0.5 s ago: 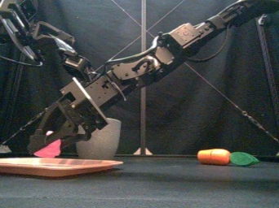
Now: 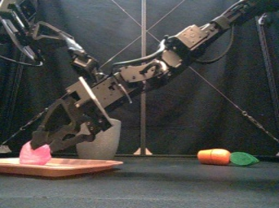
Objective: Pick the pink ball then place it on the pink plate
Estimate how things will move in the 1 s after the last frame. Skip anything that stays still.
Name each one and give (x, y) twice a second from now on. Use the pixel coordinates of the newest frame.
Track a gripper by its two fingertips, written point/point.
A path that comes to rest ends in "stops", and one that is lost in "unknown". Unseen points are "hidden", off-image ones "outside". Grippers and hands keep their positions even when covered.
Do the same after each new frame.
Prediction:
left gripper: (73, 39)/(71, 43) (70, 49)/(68, 53) (66, 62)/(64, 65)
right gripper: (33, 147)/(48, 151) (105, 80)/(112, 92) (150, 71)/(153, 83)

